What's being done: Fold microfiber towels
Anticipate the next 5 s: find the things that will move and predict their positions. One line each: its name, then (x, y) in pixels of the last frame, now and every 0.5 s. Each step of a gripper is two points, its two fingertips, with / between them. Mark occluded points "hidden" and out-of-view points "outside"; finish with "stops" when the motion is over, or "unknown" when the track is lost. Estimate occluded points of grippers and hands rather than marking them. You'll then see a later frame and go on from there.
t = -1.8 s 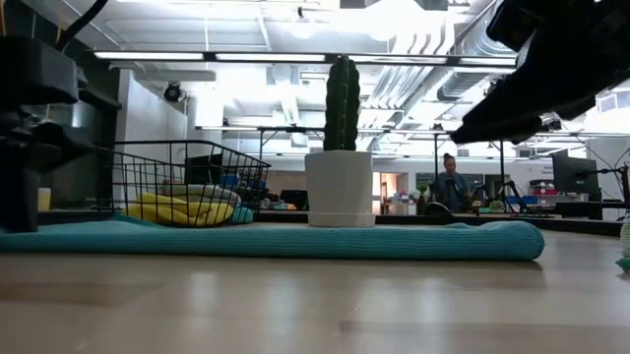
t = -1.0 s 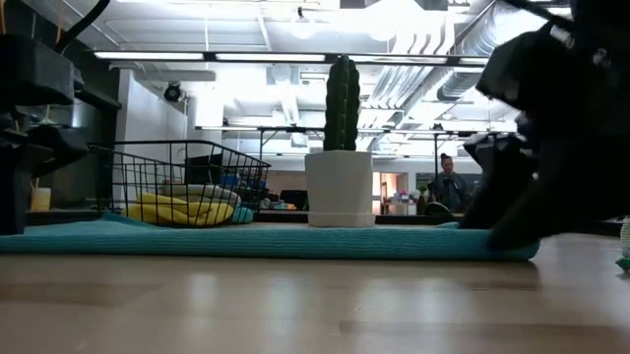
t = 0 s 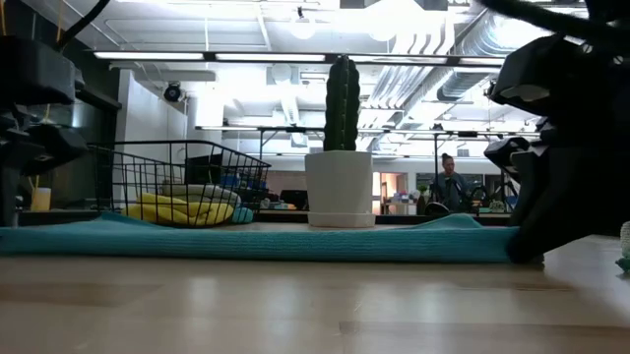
teal microfiber towel: (264, 241) (273, 230) (283, 220) (289, 216) (284, 221) (279, 233) stops
robot's left gripper: outside outside (90, 151)/(90, 151) (111, 177)/(111, 177) (101, 193)/(101, 193) (97, 188)/(95, 194) (118, 134)/(117, 139) (160, 64)/(158, 63) (216, 81)/(211, 75) (206, 40)/(198, 29) (207, 41)/(200, 29)
robot's right gripper: (514, 260)/(513, 260) (517, 157)/(517, 157) (491, 189)/(491, 189) (486, 206)/(486, 206) (475, 197)/(475, 197) (452, 189)/(452, 189) (430, 161)/(433, 160) (399, 119)/(406, 122) (395, 120)/(402, 123) (395, 123)/(402, 128) (380, 88)/(384, 102)

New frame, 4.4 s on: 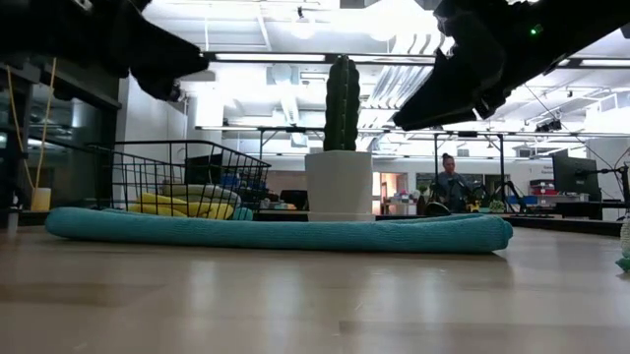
teal microfiber towel: (279, 233) (279, 233) (279, 233) (279, 233) (279, 233) (279, 233) (279, 234) (280, 234) (280, 234) (280, 234) (294, 233)
robot's left gripper: (208, 46)/(201, 35) (208, 42)/(201, 30) (208, 41)/(200, 29) (210, 28)/(195, 3) outside (201, 4)/outside outside (184, 16)/(183, 16) (175, 52)/(175, 52) (172, 38)/(172, 38) (167, 68)/(167, 68)
robot's right gripper: (395, 122)/(402, 127) (387, 102)/(390, 115) (374, 77)/(379, 93) (373, 87)/(380, 106) (493, 174)/(511, 192) (493, 193)/(513, 211) (483, 200)/(520, 226) (466, 222)/(511, 252) (455, 224)/(502, 256) (451, 221)/(492, 252) (485, 246)/(490, 249)

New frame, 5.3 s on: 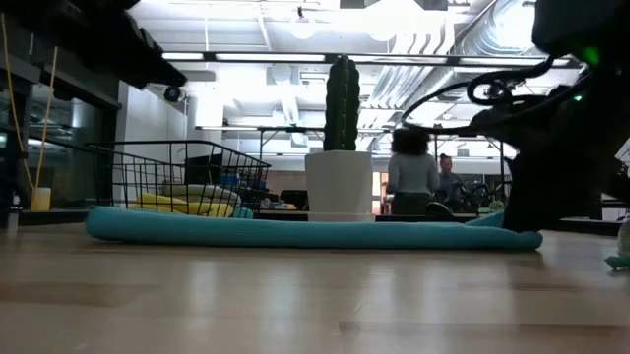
teal microfiber towel: (313, 232) (331, 233) (321, 225) (292, 215) (260, 202) (244, 204) (229, 207) (216, 210) (211, 211) (207, 212) (203, 212)
robot's left gripper: (183, 63)/(183, 63) (151, 203)/(151, 203) (138, 221)/(138, 221) (139, 220)/(139, 220) (139, 220)/(139, 220) (141, 219)/(141, 219) (142, 218)/(142, 218) (145, 217)/(145, 217) (141, 215)/(141, 215) (139, 205)/(139, 205) (119, 177)/(119, 177)
robot's right gripper: (507, 239)/(508, 239) (525, 232)/(525, 232) (481, 168)/(481, 168) (378, 119)/(378, 119) (278, 116)/(278, 116) (207, 116)/(207, 116) (168, 140)/(168, 140) (167, 145)/(169, 149) (146, 108)/(164, 134) (148, 139)/(168, 158) (153, 156)/(175, 162)

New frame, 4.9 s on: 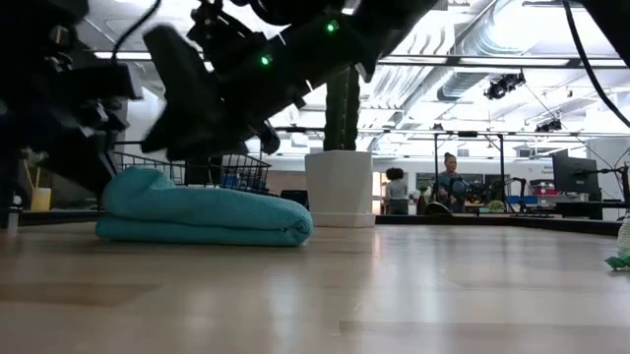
teal microfiber towel: (203, 212) (203, 212) (203, 212) (203, 213) (202, 214) (201, 215) (201, 215) (201, 219) (185, 218) (184, 191) (182, 163)
robot's left gripper: (122, 186)/(122, 186) (125, 111)/(125, 111) (221, 86)/(221, 86) (200, 168)/(200, 168) (159, 197)/(159, 197) (197, 91)/(197, 91) (227, 152)/(217, 164) (210, 212)/(196, 233) (198, 212)/(197, 213) (201, 44)/(201, 44) (200, 99)/(200, 99)
robot's right gripper: (143, 145)/(166, 154) (264, 162)/(276, 162) (310, 144)/(311, 145) (260, 189)/(260, 189) (273, 203)/(273, 203) (310, 120)/(310, 120) (339, 120)/(339, 120) (338, 123)/(338, 123) (336, 121)/(336, 121) (336, 124)/(336, 124) (330, 130)/(330, 130)

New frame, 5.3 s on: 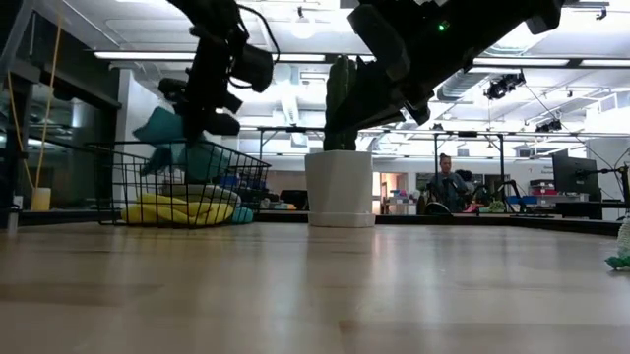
teal microfiber towel: (181, 147) (188, 161) (194, 175) stops
black wire basket: (180, 184) (188, 184) (195, 184) stops
stack of folded towels: (187, 206) (193, 207) (200, 208) stops
robot's left gripper: (183, 134)/(183, 134) (180, 163)/(180, 163) (190, 164)/(195, 171) (233, 128)/(247, 130) (294, 44)/(300, 27) outside outside outside outside outside outside
robot's right gripper: (329, 132)/(329, 132) (328, 132)/(328, 132) (328, 132)/(328, 132) (328, 132)/(328, 132) (328, 133)/(328, 133) (321, 110)/(321, 110) (501, 64)/(501, 64) outside outside outside outside

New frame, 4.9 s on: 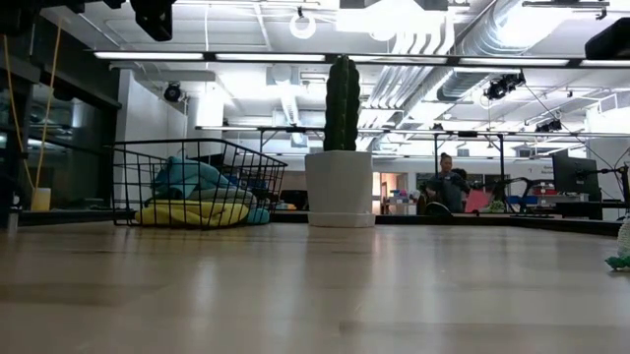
yellow microfiber towel: hidden hidden hidden hidden (450, 156) (359, 192) (356, 198) (348, 194) stops
robot's left gripper: outside outside outside outside outside outside (252, 16)/outside (304, 49)/(309, 41) (301, 96)/(311, 77) (303, 95)/(308, 83) (289, 92)/(289, 91)
robot's right gripper: outside outside outside outside outside (370, 112)/(370, 112) (342, 97)/(342, 97) (333, 83)/(333, 83) (332, 81)/(332, 81) (333, 81)/(333, 81) (339, 86)/(340, 87)

